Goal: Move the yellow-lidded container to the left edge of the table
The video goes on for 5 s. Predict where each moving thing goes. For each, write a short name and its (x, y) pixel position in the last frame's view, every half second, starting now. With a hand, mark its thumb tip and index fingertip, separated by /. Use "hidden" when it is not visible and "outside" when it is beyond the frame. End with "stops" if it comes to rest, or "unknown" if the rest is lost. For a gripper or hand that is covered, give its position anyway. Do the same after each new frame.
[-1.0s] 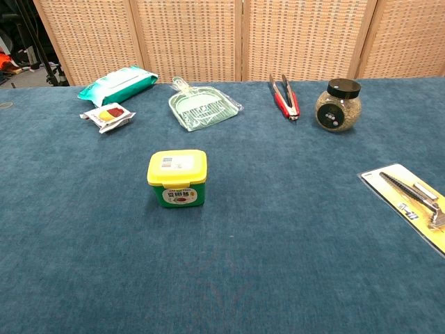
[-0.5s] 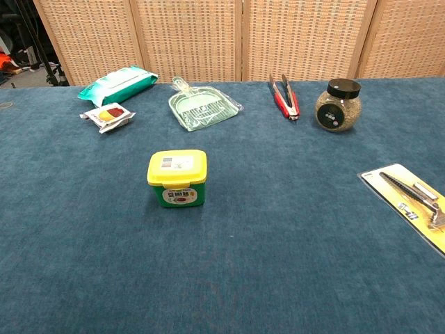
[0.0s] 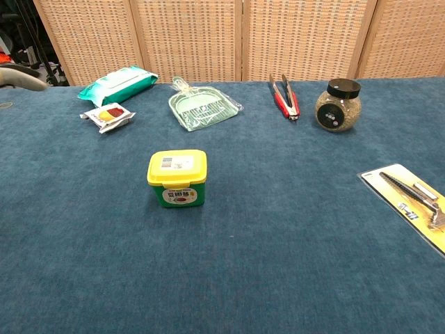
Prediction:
green container with yellow lid: (178, 178) (178, 178) (177, 182) (129, 153) (25, 156) (3, 187) (3, 195) (3, 195) (3, 196) (2, 194) hidden
five-fingered robot hand: (0, 160)/(47, 87) (156, 208)/(195, 133) (197, 207)/(220, 137) (149, 177)/(164, 146) (25, 179)/(45, 151) (0, 208)/(34, 165) outside outside outside outside outside

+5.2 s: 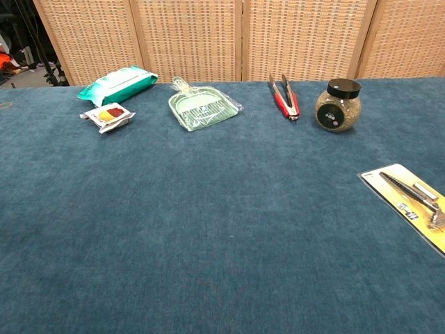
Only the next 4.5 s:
green container with yellow lid: hidden (1, 200) (1, 198) (1, 198) (1, 198) hidden hidden hidden (3, 191) (3, 191)

